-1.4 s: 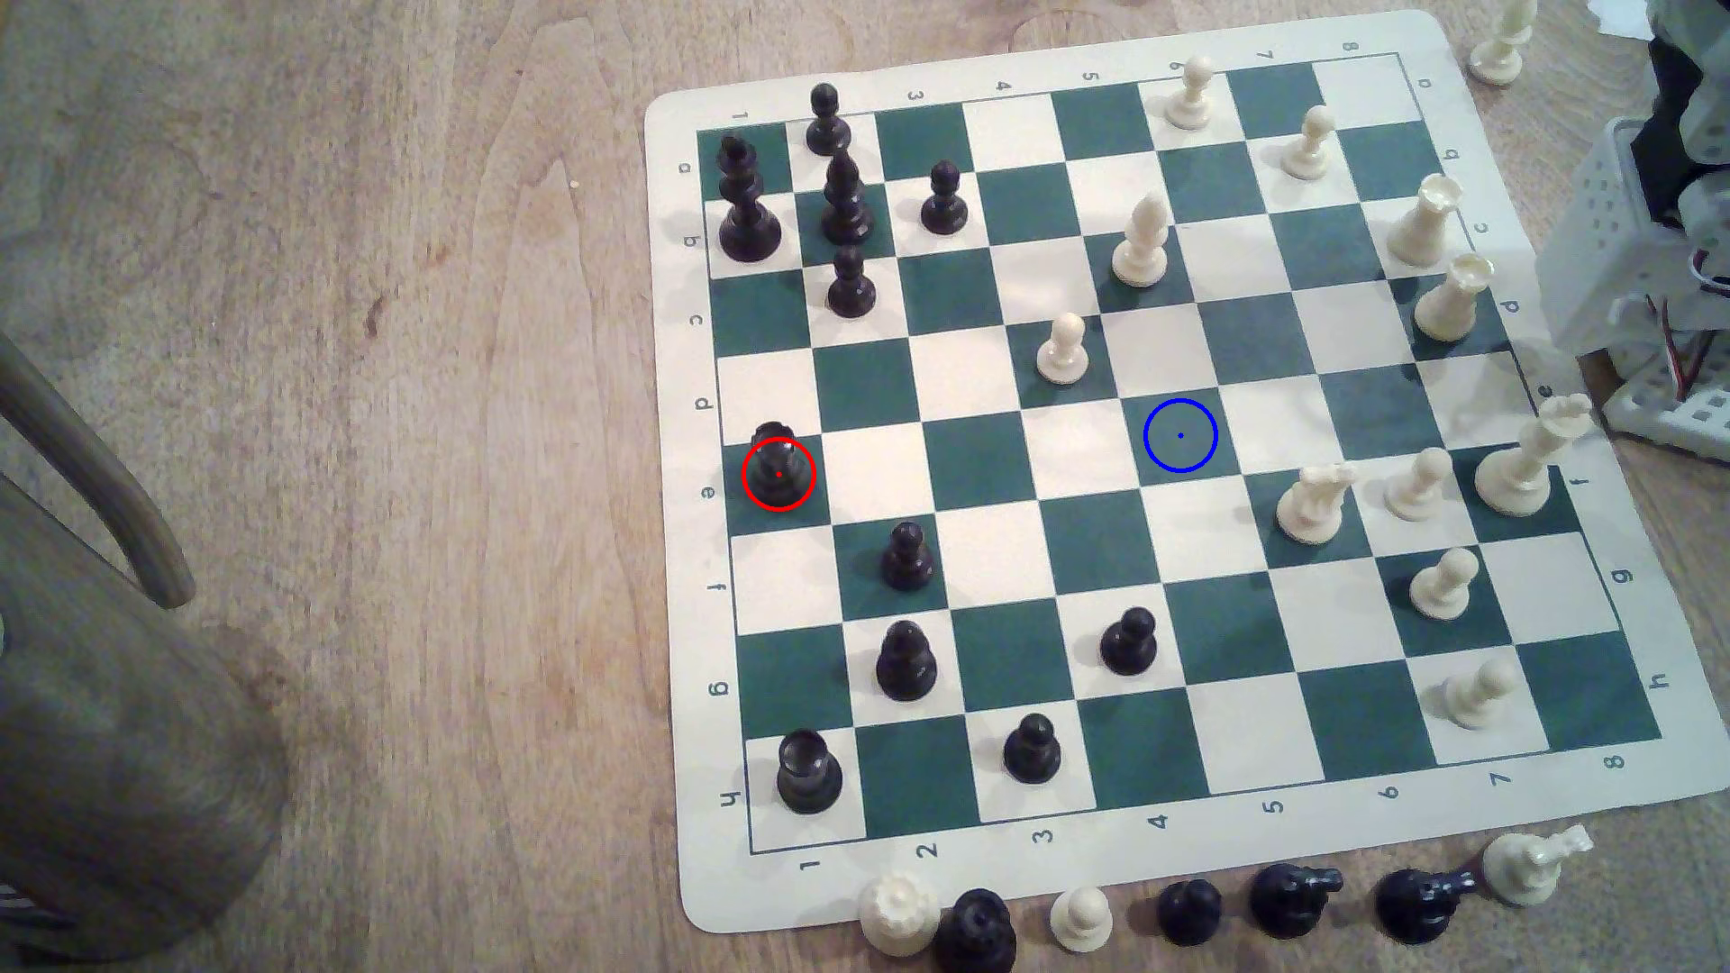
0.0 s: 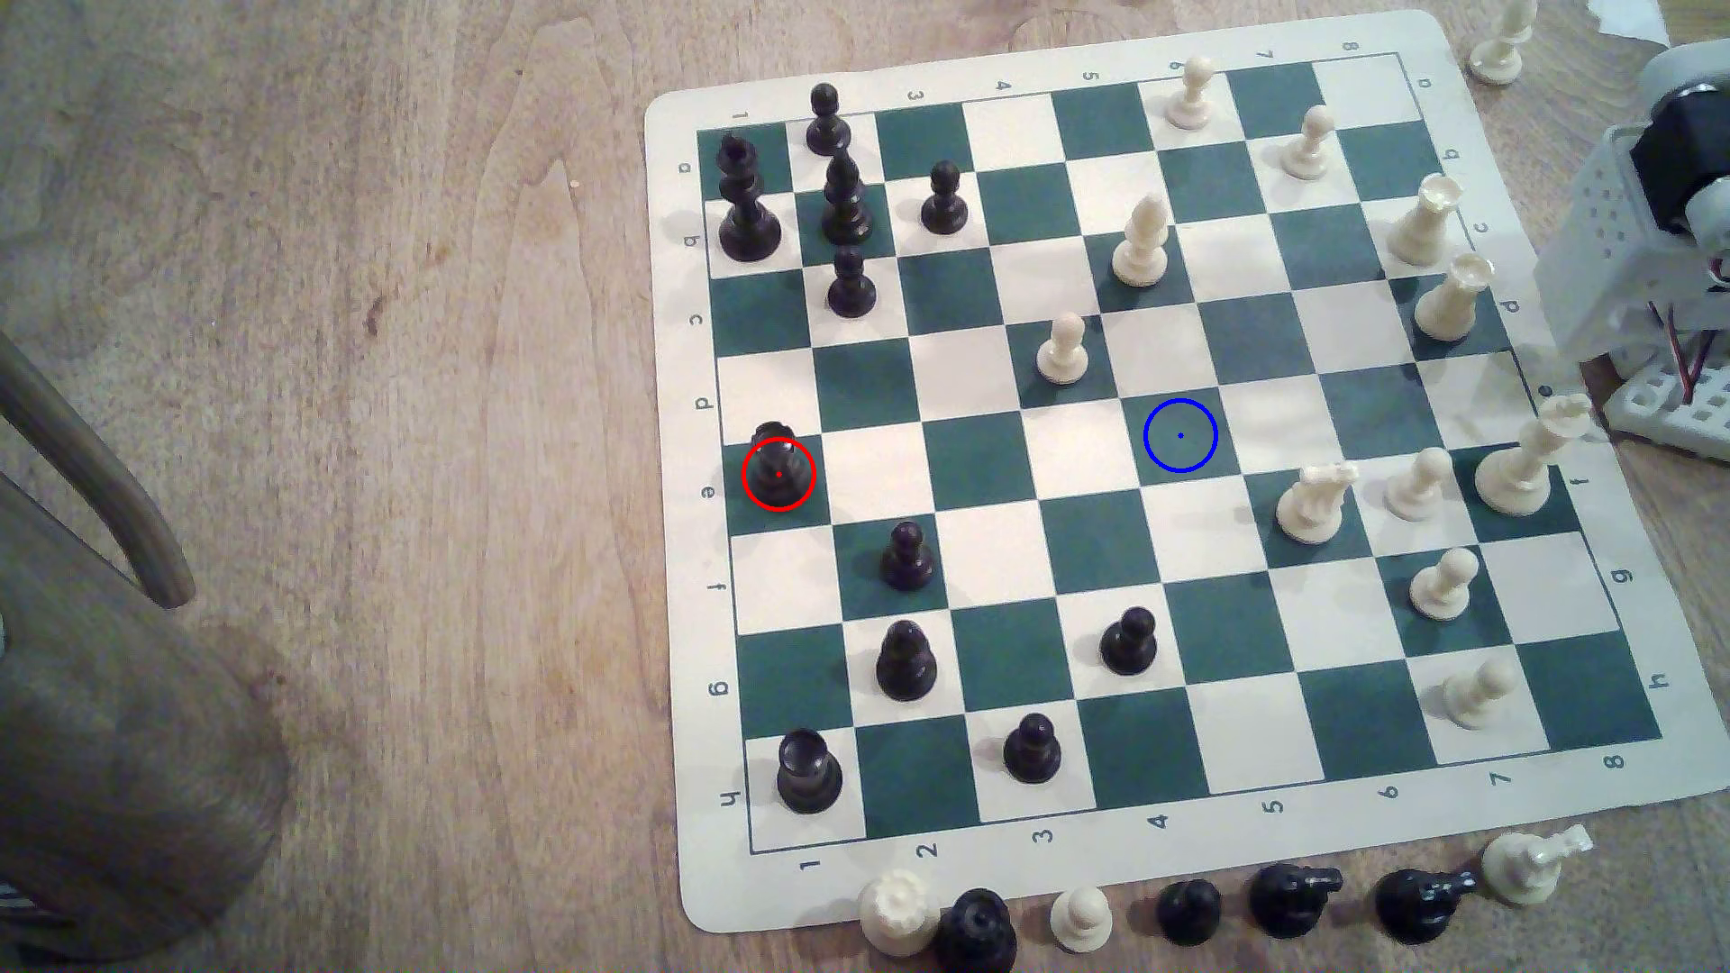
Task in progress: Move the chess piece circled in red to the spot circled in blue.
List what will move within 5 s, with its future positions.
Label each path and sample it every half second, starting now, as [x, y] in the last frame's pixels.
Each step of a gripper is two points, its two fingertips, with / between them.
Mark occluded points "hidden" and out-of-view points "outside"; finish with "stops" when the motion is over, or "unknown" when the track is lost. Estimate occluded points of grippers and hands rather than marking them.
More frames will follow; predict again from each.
black rook: [776, 465] [776, 465] [776, 465] [776, 465] [776, 465] [776, 465] [776, 465] [776, 465] [776, 459] [770, 457] [922, 333]
gripper: outside [983, 87]/[991, 112] [849, 207]/[851, 266] [813, 345]/[813, 399] [789, 386]/[788, 442] [783, 413]/[781, 469] [775, 425]/[772, 478] [780, 436]/[776, 481] [773, 430]/[771, 443] [766, 431]/[764, 444] [851, 262]/[849, 275]

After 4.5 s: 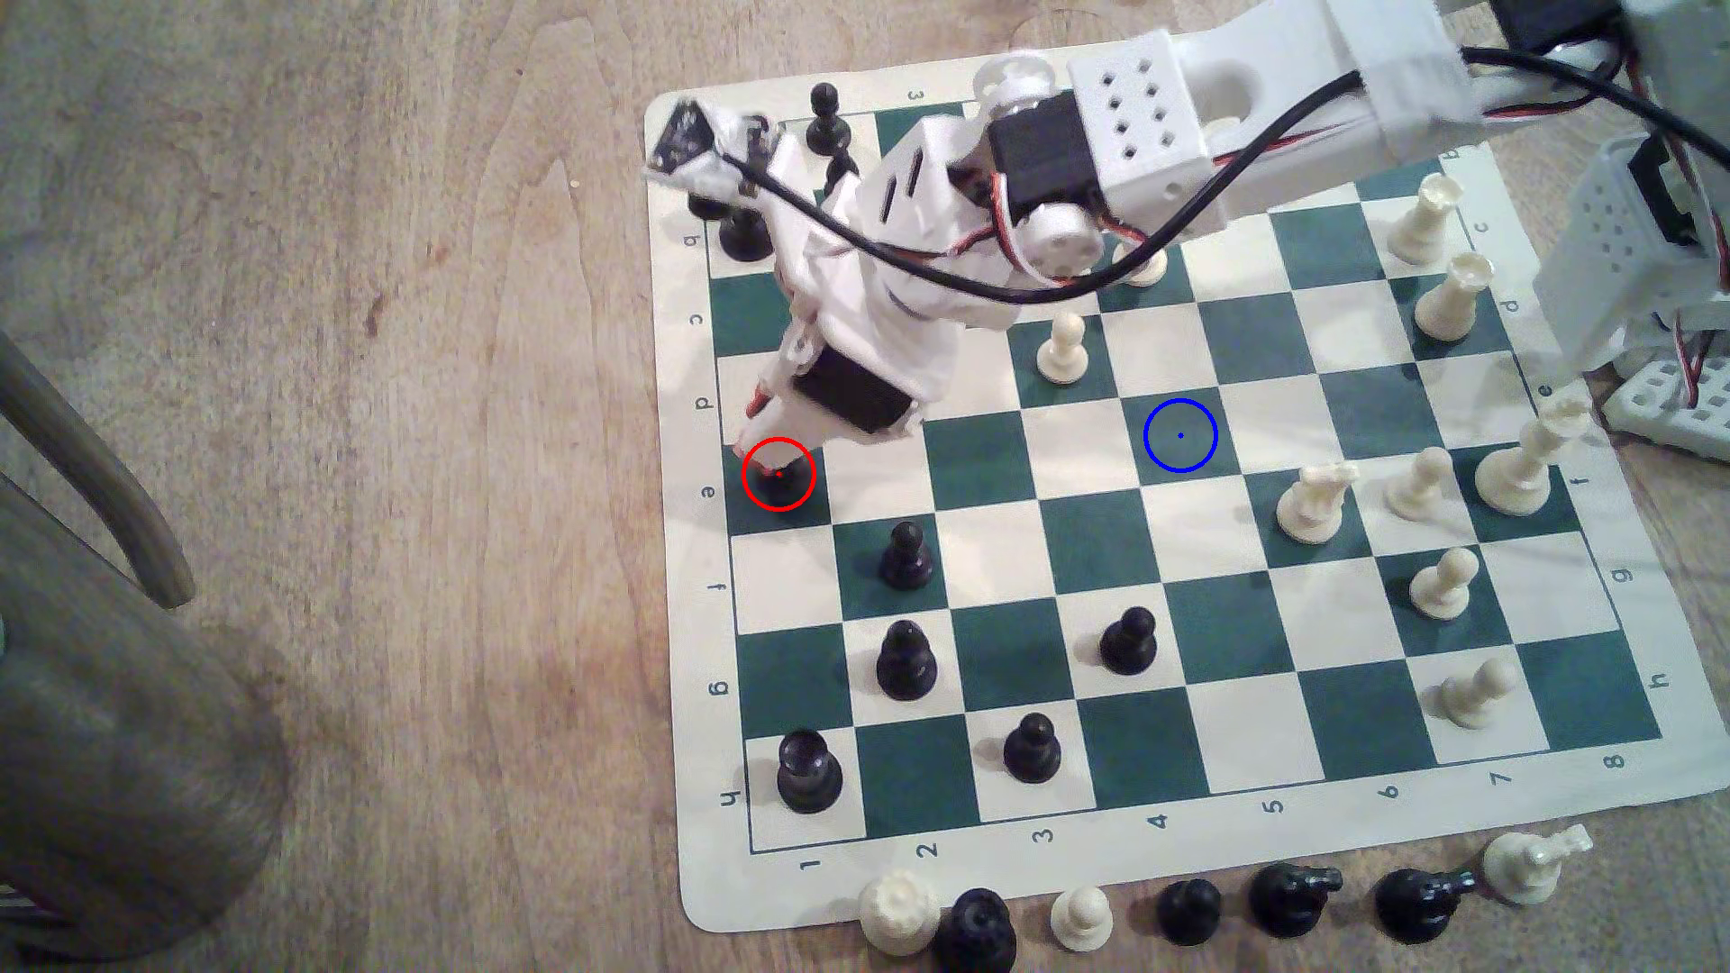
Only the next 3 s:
black rook: [770, 457] [922, 333] [1073, 289] [1203, 373] [1179, 419] stops
gripper: [766, 431]/[764, 444] [851, 262]/[849, 275] [1060, 247]/[1059, 260] [1173, 334]/[1176, 347] [1149, 387]/[1152, 400] [1147, 409]/[1149, 422] [1163, 396]/[1166, 409]

